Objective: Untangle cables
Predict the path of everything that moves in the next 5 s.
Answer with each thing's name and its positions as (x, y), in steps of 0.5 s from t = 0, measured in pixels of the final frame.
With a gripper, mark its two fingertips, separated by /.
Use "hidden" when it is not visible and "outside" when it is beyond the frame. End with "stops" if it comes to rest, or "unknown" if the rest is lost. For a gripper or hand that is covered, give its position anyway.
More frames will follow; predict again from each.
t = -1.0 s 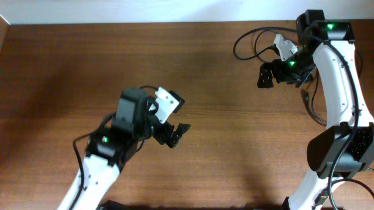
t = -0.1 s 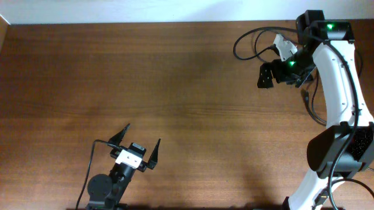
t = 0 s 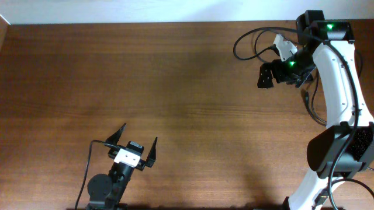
robot's left gripper: (128, 124)/(157, 137) (105, 127)/(137, 128) stops
robot's right gripper: (258, 86)/(284, 82) (258, 86)/(284, 82) (258, 86)/(284, 82) (258, 86)/(284, 82) (272, 78)/(303, 70) (252, 119)/(277, 107) (251, 134)/(280, 119) (254, 134)/(284, 123) (256, 131)/(287, 124) (262, 129)/(292, 125) (262, 129)/(292, 125)

